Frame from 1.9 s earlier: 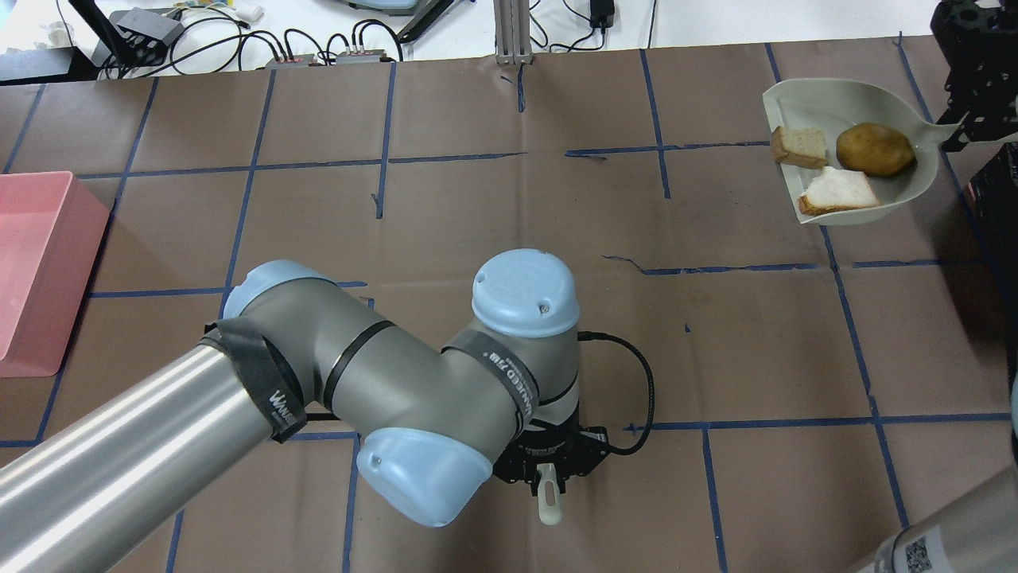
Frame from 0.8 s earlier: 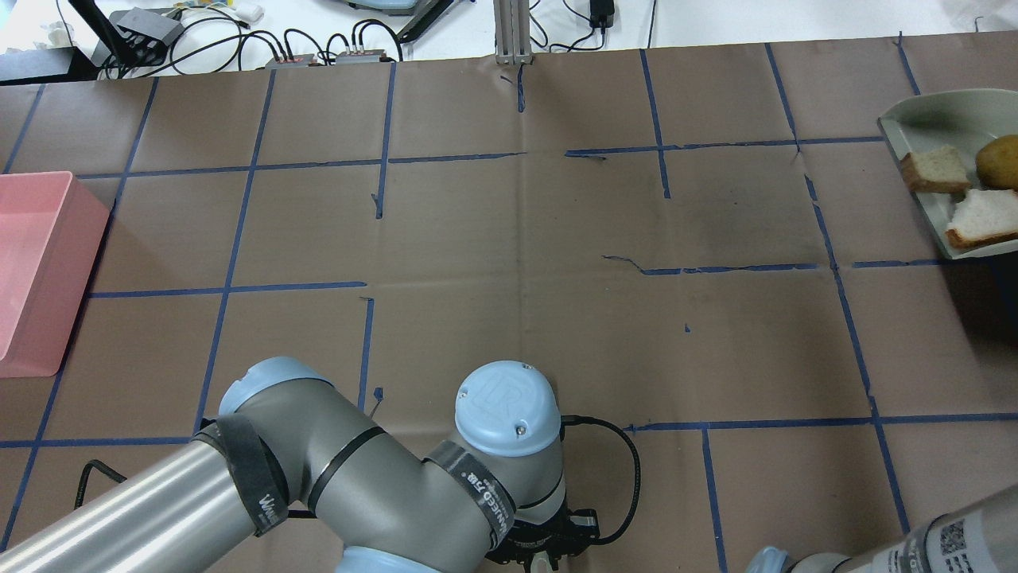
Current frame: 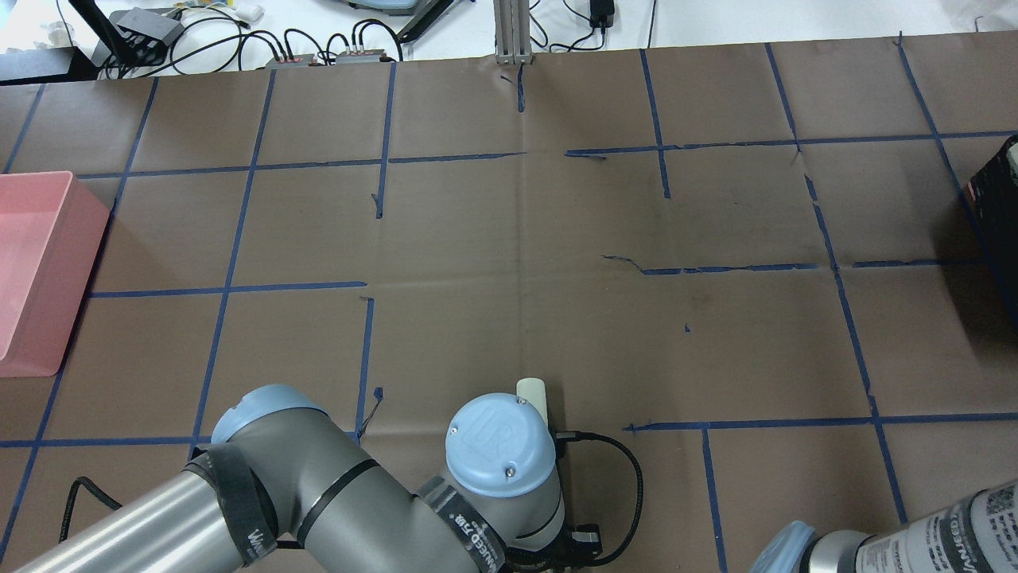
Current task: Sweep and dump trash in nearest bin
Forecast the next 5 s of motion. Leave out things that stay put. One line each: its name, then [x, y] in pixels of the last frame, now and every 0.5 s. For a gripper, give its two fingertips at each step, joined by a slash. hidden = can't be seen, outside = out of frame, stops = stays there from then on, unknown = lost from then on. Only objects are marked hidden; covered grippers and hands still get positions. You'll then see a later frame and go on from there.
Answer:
robot's left gripper: outside/[556, 571] outside outside outside outside outside/[561, 571] [504, 537]/[577, 528] [444, 451]/[521, 449] [329, 367]/[407, 372] [245, 301]/[329, 311] [202, 240]/[293, 251]

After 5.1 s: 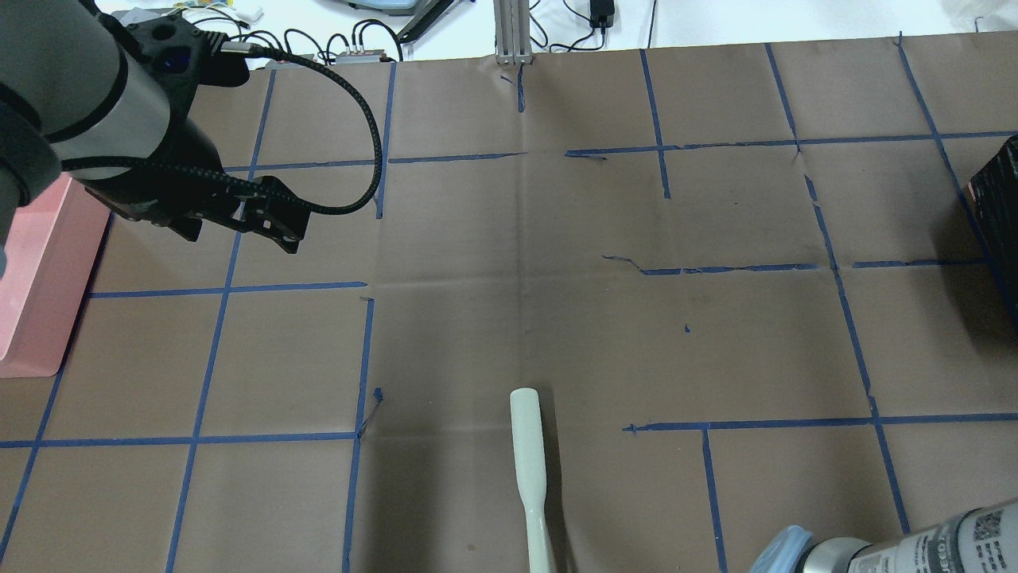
pale green dustpan: hidden hidden hidden hidden [967, 137] [846, 119] [706, 146] [577, 173] [517, 202] [512, 209] [514, 210]
robot's left gripper: [202, 231]/[293, 242] [225, 195]/[310, 199] [233, 198]/[315, 202] [238, 201]/[319, 206] [239, 201]/[320, 205] [237, 195]/[319, 199] [236, 193]/[318, 197] [236, 192]/[318, 196] [234, 198]/[316, 203] [234, 206]/[316, 212] [237, 207]/[318, 212]
robot's right gripper: outside outside outside outside outside [919, 177]/[940, 161] [747, 200]/[770, 190] [609, 208]/[632, 201] [533, 237]/[554, 233] [518, 246]/[538, 243] [515, 245]/[535, 243]

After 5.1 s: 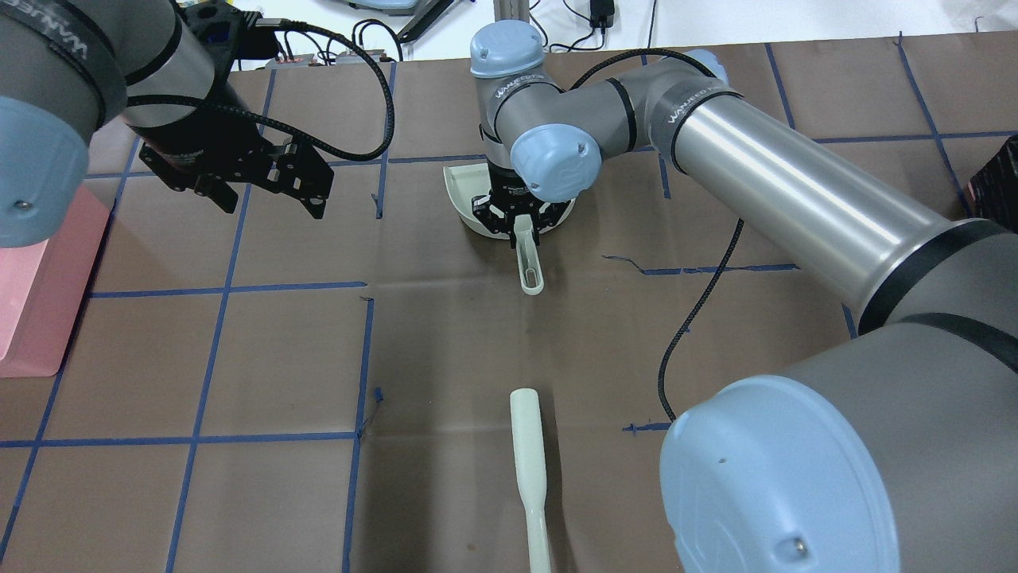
robot's right gripper: [516, 245]/[535, 243] [515, 246]/[535, 244] [515, 241]/[535, 240] [514, 239]/[534, 238] [504, 229]/[541, 228] [498, 208]/[555, 207] [526, 197]/[589, 195] [591, 186]/[661, 183] [654, 194]/[732, 192] [700, 197]/[784, 191] [707, 196]/[792, 191]

